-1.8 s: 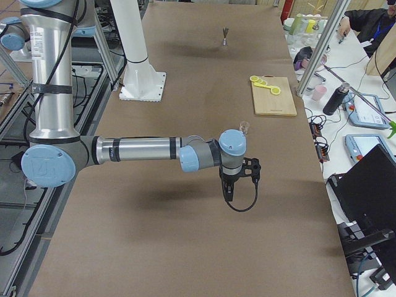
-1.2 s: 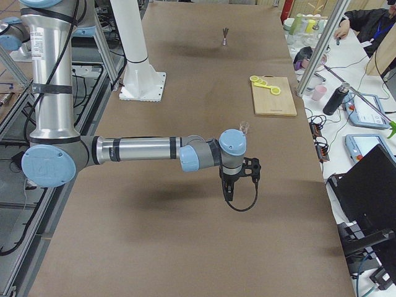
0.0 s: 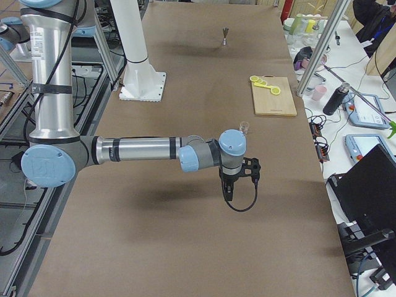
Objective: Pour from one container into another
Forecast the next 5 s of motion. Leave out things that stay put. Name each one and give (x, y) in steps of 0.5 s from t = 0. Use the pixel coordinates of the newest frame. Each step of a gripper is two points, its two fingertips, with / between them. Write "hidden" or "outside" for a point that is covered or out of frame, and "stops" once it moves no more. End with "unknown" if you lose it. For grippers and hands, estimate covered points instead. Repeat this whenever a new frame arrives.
robot's left gripper: outside outside outside outside outside outside outside outside outside outside/(222, 2) (224, 7)/(216, 14)
robot's right gripper: (228, 178)/(228, 197) (228, 177)/(228, 197) (228, 178)/(228, 198) (228, 177)/(229, 196) (236, 162)/(238, 181) (239, 146)/(244, 164) (237, 125)/(247, 140) (237, 129)/(249, 142) (239, 130)/(253, 140) (235, 130)/(251, 137) (235, 135)/(252, 138)

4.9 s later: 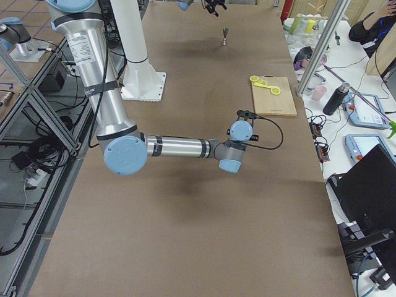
robot's left gripper: (225, 6)/(217, 13) (219, 14)/(211, 21) (217, 16)/(211, 22) (221, 13)/(216, 19) (226, 18)/(221, 24) (227, 21)/(222, 27) (227, 22)/(222, 29) (227, 23)/(223, 30) (225, 25)/(221, 31) (222, 26)/(220, 33) (222, 26)/(221, 33)
robot's right gripper: (235, 134)/(252, 138) (238, 136)/(255, 138) (232, 136)/(249, 137) (234, 135)/(251, 136) (236, 131)/(252, 132) (236, 131)/(252, 131) (238, 131)/(254, 131) (238, 129)/(254, 129) (238, 129)/(251, 129) (239, 129)/(250, 129) (243, 127)/(251, 127)

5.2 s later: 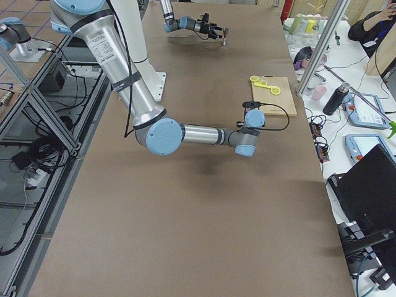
steel jigger: (225, 37) (225, 37) (225, 37) (225, 37) (225, 37) (225, 37) (225, 37) (225, 36) (226, 36) (228, 37) (232, 43)
robot's left gripper: (221, 27)/(221, 34) (221, 28)/(221, 35) (221, 29)/(222, 36) (222, 30)/(223, 36) (223, 32)/(224, 36) (224, 33)/(224, 36) (224, 33)/(225, 36) (224, 33)/(225, 36) (225, 33)/(225, 35) (227, 33)/(228, 34) (232, 39)/(232, 41)
robot's right gripper: (245, 126)/(254, 126) (251, 122)/(260, 121) (255, 113)/(264, 112) (259, 113)/(268, 112) (261, 110)/(270, 110) (263, 108)/(273, 108) stops

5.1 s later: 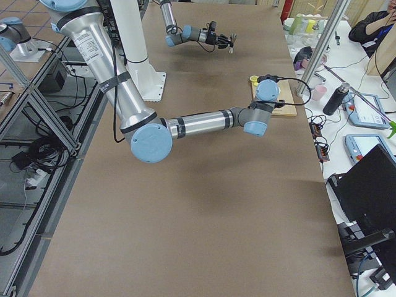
steel jigger: (232, 43) (231, 55) (229, 62) (226, 68) (225, 71) stops
robot's left gripper: (232, 41)/(232, 43) (233, 53)/(232, 55) (231, 60)/(229, 62) (229, 67)/(226, 69) (228, 72)/(226, 74) stops
robot's right gripper: (263, 107)/(273, 107) (260, 96)/(270, 96) (246, 77)/(256, 77) (235, 66)/(245, 66) (230, 65)/(239, 64) (226, 71)/(235, 70) (227, 71)/(236, 69) (228, 71)/(237, 70) (233, 67)/(242, 66) stops

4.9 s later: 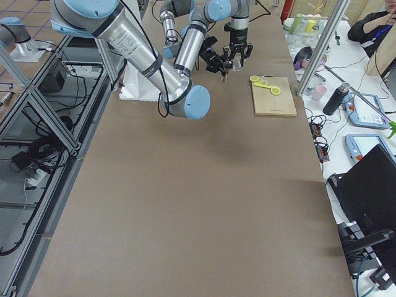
small clear glass cup: (237, 64) (235, 65) (233, 65) (232, 65) (230, 66) (228, 67) (228, 66) (229, 66) (230, 65) (233, 64) (236, 64)
robot's right gripper: (232, 68)/(241, 67) (230, 69)/(239, 68) (228, 68)/(237, 68) (226, 68)/(235, 67) (225, 67)/(234, 67) (223, 68)/(232, 68) (224, 68)/(232, 69) (225, 68)/(233, 68) (225, 67)/(234, 68) (227, 66)/(235, 66) (231, 66)/(240, 66)

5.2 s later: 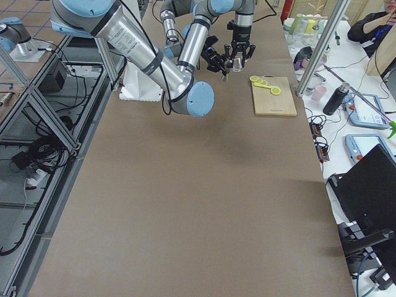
small clear glass cup: (238, 64) (238, 75) (238, 87) (238, 98) hidden hidden hidden hidden hidden hidden hidden
steel jigger: (226, 71) (231, 62) (235, 53) (240, 45) (238, 38) (235, 32) (232, 29) (229, 31) (227, 31) (226, 31) (225, 33)
robot's left gripper: (228, 71)/(226, 73) (233, 67)/(231, 69) (247, 55)/(245, 57) (242, 43)/(240, 45) (237, 32)/(235, 34) (236, 25)/(235, 27) (232, 27)/(232, 29) (228, 29)/(228, 30) (226, 29)/(226, 30) stops
robot's right gripper: (232, 68)/(241, 68) (234, 76)/(244, 75) (235, 87)/(244, 86) (233, 99)/(242, 98) (236, 116)/(246, 114) (239, 130)/(248, 127) (234, 133)/(243, 132) (223, 134)/(232, 134) (217, 137)/(226, 137) stops

